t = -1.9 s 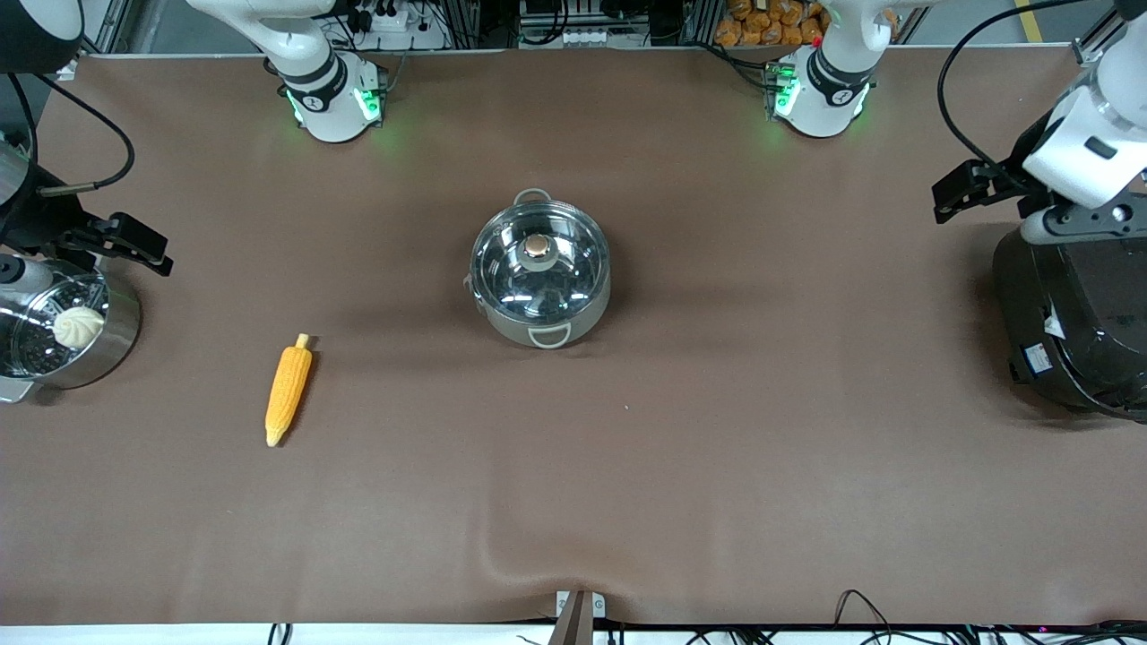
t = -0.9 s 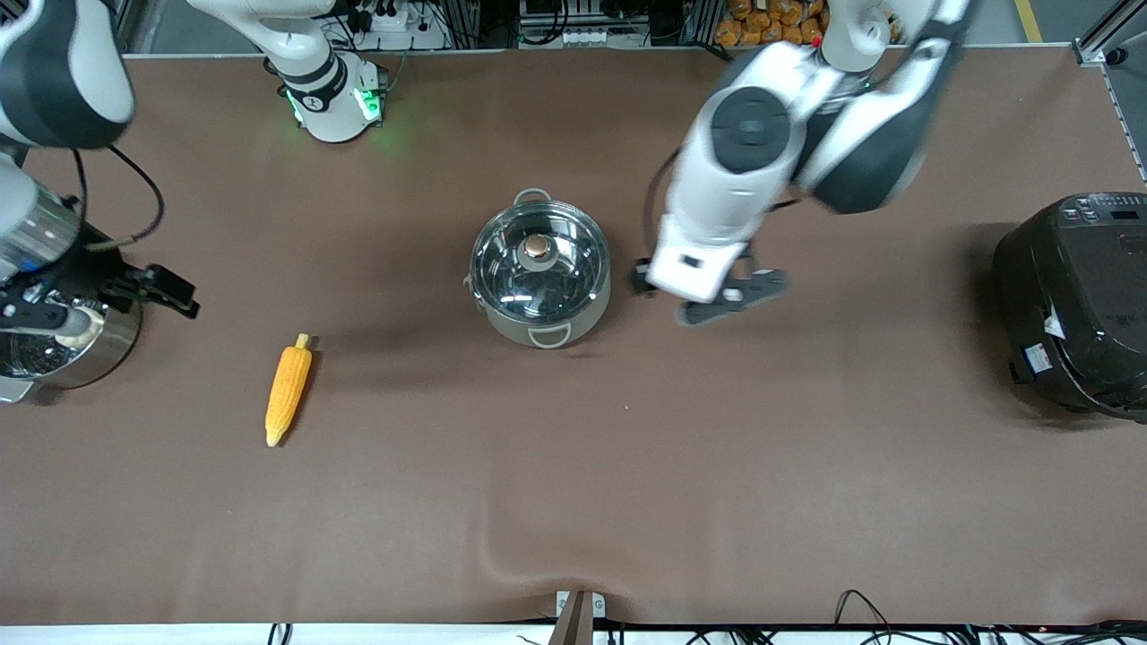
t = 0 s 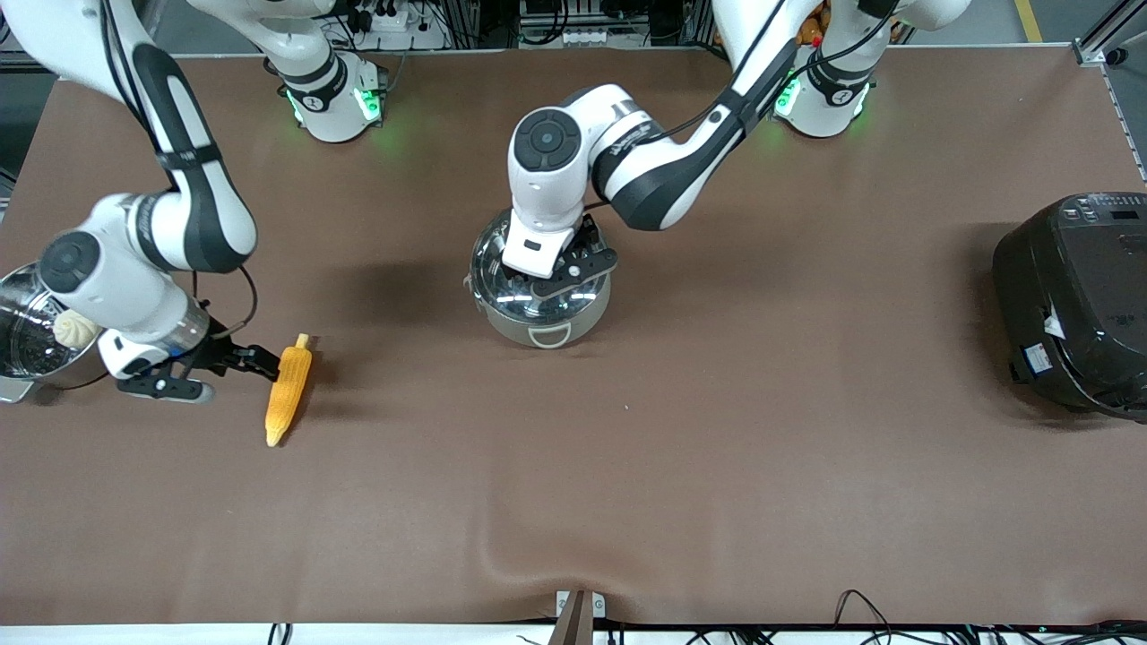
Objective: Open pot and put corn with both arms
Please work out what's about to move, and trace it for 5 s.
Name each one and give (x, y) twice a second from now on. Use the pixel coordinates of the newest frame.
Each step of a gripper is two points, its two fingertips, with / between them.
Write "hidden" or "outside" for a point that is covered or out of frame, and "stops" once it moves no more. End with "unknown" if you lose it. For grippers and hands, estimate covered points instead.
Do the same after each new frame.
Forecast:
yellow corn cob: (287, 389) (287, 389) (287, 389) (288, 389) (292, 385) (343, 360) (433, 317) (496, 286) (527, 273) (539, 269) (542, 265)
glass pot lid with knob: (539, 260) (539, 260) (539, 260) (543, 262) (645, 281) (780, 322) (830, 348) (820, 342) stops
robot's left gripper: (523, 275)/(572, 254) (516, 266)/(561, 245) (524, 260)/(549, 247) (525, 259)/(549, 247) (610, 261)/(639, 248) (808, 327)/(839, 317) (830, 353)/(856, 347) (815, 340)/(839, 335) (813, 336)/(839, 331) (848, 361)/(898, 349) (916, 337)/(981, 327)
robot's right gripper: (223, 371)/(272, 376) (248, 380)/(293, 384) (262, 381)/(305, 385) (277, 383)/(308, 385) (288, 382)/(308, 383) (318, 356)/(338, 359) (434, 309)/(455, 312) (497, 268)/(519, 271) (523, 268)/(543, 270) (528, 264)/(548, 266) (533, 258)/(551, 259)

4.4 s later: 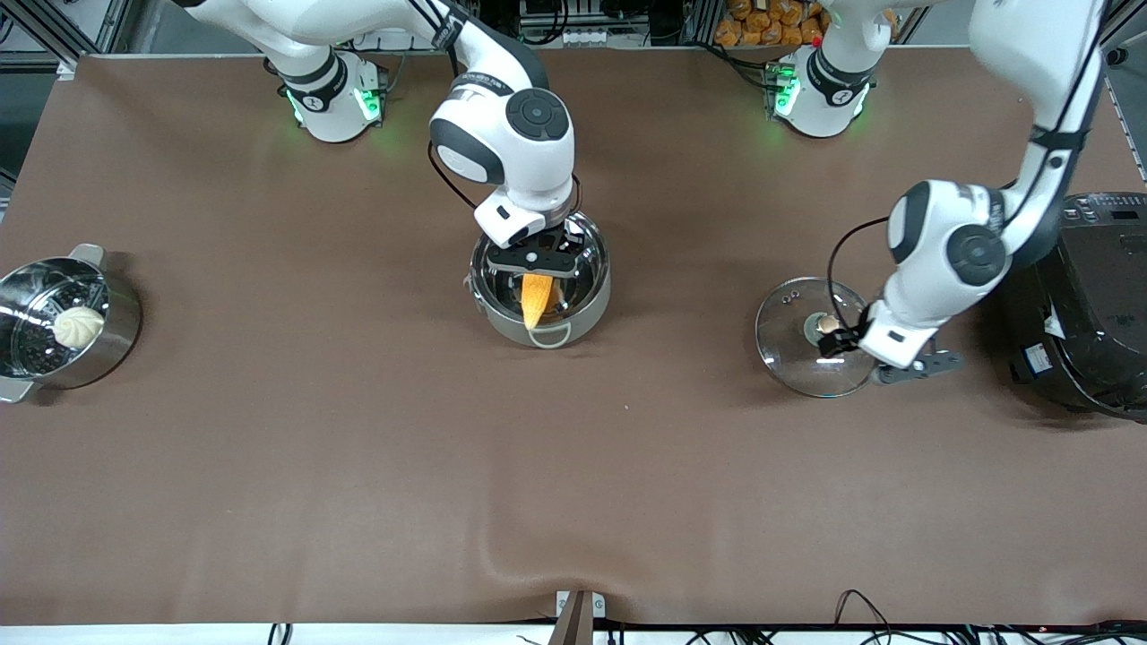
robot's left gripper: (830, 357)/(877, 346) (895, 351)/(955, 340) (929, 297)/(1003, 290) (956, 266)/(1031, 260) (964, 242)/(1041, 235) (955, 237)/(1032, 231) stops
robot's right gripper: (529, 265)/(549, 267) (531, 260)/(550, 261) (536, 253)/(555, 255) (539, 244)/(560, 246) (530, 245)/(579, 250) (459, 272)/(516, 281) (244, 301)/(311, 308) (100, 315)/(170, 316) (65, 305)/(134, 305) (70, 302)/(139, 303) (95, 291)/(163, 292)

